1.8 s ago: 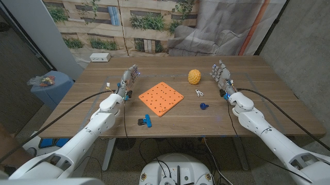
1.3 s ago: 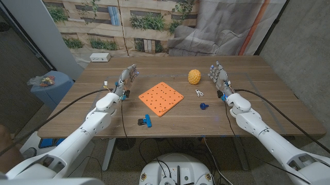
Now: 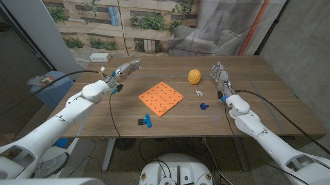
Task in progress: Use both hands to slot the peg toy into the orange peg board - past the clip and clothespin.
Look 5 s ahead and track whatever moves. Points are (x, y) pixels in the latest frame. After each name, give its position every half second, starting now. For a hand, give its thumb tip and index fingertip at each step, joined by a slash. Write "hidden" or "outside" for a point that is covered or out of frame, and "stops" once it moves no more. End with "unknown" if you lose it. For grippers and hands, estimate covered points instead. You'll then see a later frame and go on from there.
left robot hand: (139, 68)/(141, 60) (144, 69)/(145, 61) (149, 71)/(150, 63) (153, 78)/(155, 68) (156, 85)/(158, 74) (157, 91)/(159, 81) (157, 96)/(161, 86) (157, 100)/(162, 91) (157, 101)/(162, 92) stops
right robot hand: (214, 66)/(219, 62) (215, 66)/(220, 62) (216, 65)/(221, 61) (218, 66)/(223, 62) (220, 67)/(225, 62) stops

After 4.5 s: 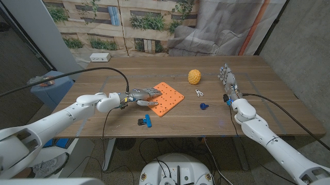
right robot hand: (222, 68)/(226, 64) (221, 68)/(223, 64) (220, 69)/(221, 65) (219, 70)/(218, 66) (213, 75)/(214, 70) (208, 81)/(211, 74) (208, 87)/(208, 77) (207, 92)/(205, 80) (206, 95)/(203, 81) (206, 98)/(202, 83) (206, 101)/(200, 85)

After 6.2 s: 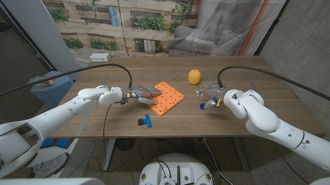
right robot hand: (204, 109)/(199, 94) (205, 110)/(199, 97) (206, 110)/(199, 99) (206, 110)/(200, 100) stops

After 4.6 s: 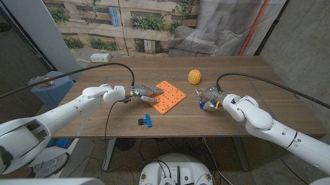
dark blue peg toy: (203, 106) (203, 105) (201, 101) (199, 96) (196, 92) (193, 88) (190, 85) (188, 83) (185, 83) (182, 83) (178, 84)
right robot hand: (204, 108)/(201, 103) (203, 107)/(201, 102) (202, 103)/(200, 98) (200, 98)/(198, 92) (196, 94)/(196, 89) (192, 90)/(193, 85) (190, 87)/(191, 83) (188, 85)/(190, 81) (184, 85)/(187, 81) (181, 86)/(184, 81) (177, 86)/(181, 82)

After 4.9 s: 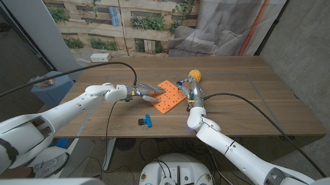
dark blue peg toy: (179, 84) (176, 85) (175, 87) (175, 89) stops
right robot hand: (178, 86)/(181, 82) (175, 87)/(179, 83) (174, 89)/(178, 85) (173, 91)/(177, 87) stops

